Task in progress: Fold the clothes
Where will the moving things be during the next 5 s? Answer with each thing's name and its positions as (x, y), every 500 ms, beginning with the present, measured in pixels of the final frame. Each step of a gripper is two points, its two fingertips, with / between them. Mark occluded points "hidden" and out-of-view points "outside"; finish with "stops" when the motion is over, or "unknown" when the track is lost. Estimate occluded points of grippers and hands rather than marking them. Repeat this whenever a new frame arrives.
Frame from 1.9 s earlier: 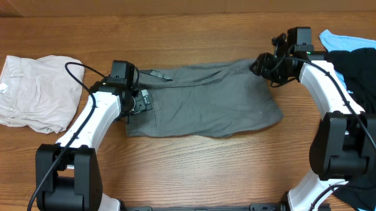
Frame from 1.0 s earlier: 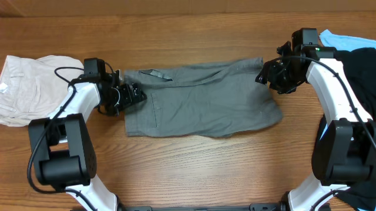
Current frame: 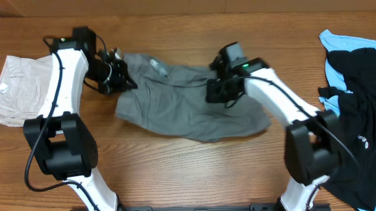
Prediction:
grey shorts: (186, 101) (176, 104) (176, 109) (172, 97) (172, 92) (184, 99) (186, 104) (188, 103) (188, 103) (189, 102) (191, 102)
robot's left gripper: (136, 84)/(136, 84) (148, 80)/(148, 80) (151, 81)/(151, 81) (132, 64)/(132, 64) (148, 63)/(148, 63) (184, 79)/(184, 79) (185, 86)/(197, 85) (152, 71)/(168, 67) (157, 87)/(171, 84) (151, 104)/(165, 101) (149, 106)/(161, 105)
robot's right gripper: (204, 102)/(205, 101) (159, 126)/(159, 126) (193, 117)/(195, 117) (224, 114)/(227, 114) (219, 114)/(222, 114) (218, 116)/(221, 116) (220, 118)/(221, 118) (240, 87)/(245, 87) (198, 99)/(203, 97) (214, 103)/(220, 102) (237, 100)/(243, 100)

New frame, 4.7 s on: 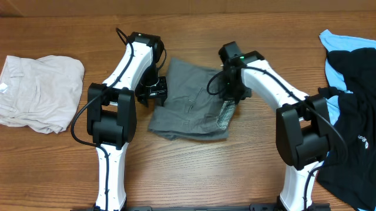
grey shorts: (192, 102) (191, 103) (190, 103) (191, 109) (193, 116) (194, 123) (194, 123) (191, 119) (148, 97) (62, 62) (41, 67)
robot's left gripper: (149, 106)/(162, 104) (151, 83)/(169, 79) (168, 49)/(187, 47) (161, 87)/(178, 87) (146, 120)/(163, 120) (153, 83)/(180, 83) (161, 97)/(184, 98) (185, 106)/(190, 107) (132, 73)/(132, 73) (38, 55)/(39, 54) (8, 63)/(10, 61)
robot's right gripper: (228, 98)/(234, 98) (229, 90)/(236, 90) (204, 113)/(211, 113) (215, 143)/(225, 143) (236, 109)/(247, 110) (236, 107)/(250, 109) (236, 107)/(251, 109) (236, 108)/(251, 110) (262, 102)/(277, 106) stops

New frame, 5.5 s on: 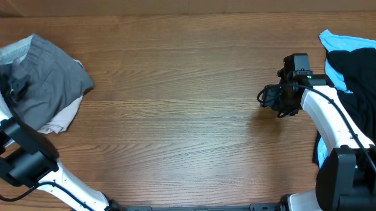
robot's left gripper: (8, 111)/(20, 98) outside/(6, 99) (74, 72)/(101, 58) (97, 95)/(128, 88) (93, 121)/(126, 114) (91, 132)/(124, 126) (91, 132)/(124, 127) (91, 133)/(124, 127) (91, 133)/(124, 127) (91, 133)/(124, 127) (92, 141)/(125, 135)
robot's right gripper: (262, 102)/(278, 107) (261, 103)/(278, 108) (250, 95)/(275, 103) (250, 100)/(274, 109) (261, 100)/(289, 107) (265, 110)/(293, 119) (262, 114)/(290, 123) (273, 125)/(301, 130) (270, 119)/(301, 118) stops

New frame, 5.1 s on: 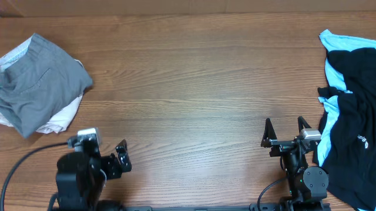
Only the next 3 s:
robot's left gripper: (92, 148)/(125, 142) (99, 129)/(130, 127) (107, 122)/(139, 127) stops

